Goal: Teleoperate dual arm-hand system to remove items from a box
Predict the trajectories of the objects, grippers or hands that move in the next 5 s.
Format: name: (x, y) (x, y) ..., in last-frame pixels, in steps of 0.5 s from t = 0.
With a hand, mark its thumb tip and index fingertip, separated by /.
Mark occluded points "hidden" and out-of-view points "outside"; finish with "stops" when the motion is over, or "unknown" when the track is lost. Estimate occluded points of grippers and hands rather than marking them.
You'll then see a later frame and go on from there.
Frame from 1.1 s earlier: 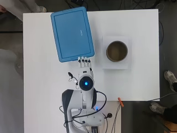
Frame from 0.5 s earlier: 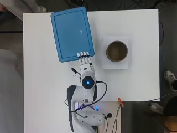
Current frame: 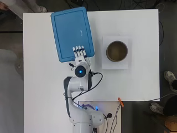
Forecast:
blue plastic lid: (73, 34) (71, 31) (68, 28) (66, 25) (52, 32) (39, 90) (35, 121) (36, 107) stops
white five-fingered robot hand: (69, 64)/(74, 48) (67, 57)/(69, 43) (65, 50)/(65, 39) (63, 42)/(60, 34) (51, 39)/(42, 37) (38, 98)/(30, 100) (33, 102)/(27, 81) (43, 74)/(48, 54) (64, 58)/(69, 41) (78, 44)/(83, 30) (69, 44)/(70, 29)

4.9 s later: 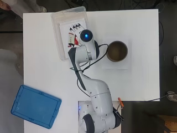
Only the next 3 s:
red and white snack packet: (74, 40) (74, 40) (79, 40) (84, 40) (89, 40) (108, 47) hidden
white five-fingered robot hand: (69, 44)/(70, 28) (72, 46)/(72, 34) (77, 45)/(77, 34) (82, 44)/(82, 35) (88, 42)/(87, 35) (107, 50)/(108, 43) (106, 48)/(113, 38)

